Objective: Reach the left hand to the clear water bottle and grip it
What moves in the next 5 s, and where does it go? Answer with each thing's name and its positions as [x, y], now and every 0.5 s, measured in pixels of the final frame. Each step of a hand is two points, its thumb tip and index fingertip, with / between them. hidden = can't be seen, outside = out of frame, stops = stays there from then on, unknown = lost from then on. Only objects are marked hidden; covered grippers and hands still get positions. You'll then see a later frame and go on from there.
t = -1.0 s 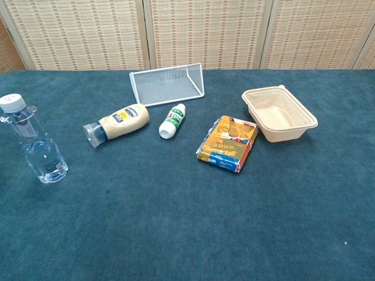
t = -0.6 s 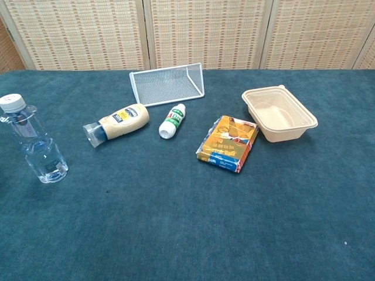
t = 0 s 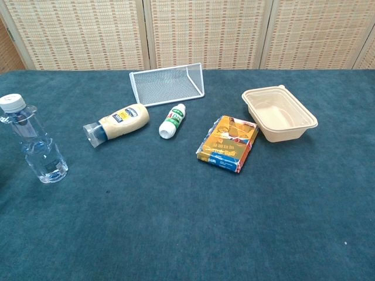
clear water bottle: [35, 142] [35, 142] [50, 142] [49, 142] [33, 107] [34, 103] [40, 111] [34, 124] [19, 114] [31, 118] [17, 83]
left robot hand: outside [30, 157]/[23, 118] [56, 152]/[53, 126] [57, 133]/[63, 118] [47, 102]/[54, 84] [52, 106]/[60, 83] [43, 94]/[56, 83] [46, 117]/[54, 103] [36, 112]/[40, 93] [40, 106]/[48, 95] [16, 60]/[23, 44]

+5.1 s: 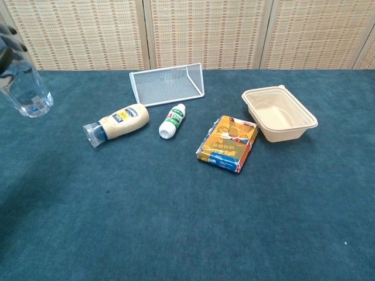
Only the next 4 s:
clear water bottle: [13, 74] [40, 122] [24, 86] [32, 113] [44, 140] [45, 134] [49, 133] [49, 137] [45, 140]
left robot hand: [10, 49]/[16, 32] [50, 112]/[58, 100] [31, 74]/[38, 59] [43, 106]/[49, 90] [57, 136]/[58, 104] [58, 134]/[55, 85] [58, 132]/[59, 82] [50, 127]/[57, 76] [36, 118]/[49, 64]

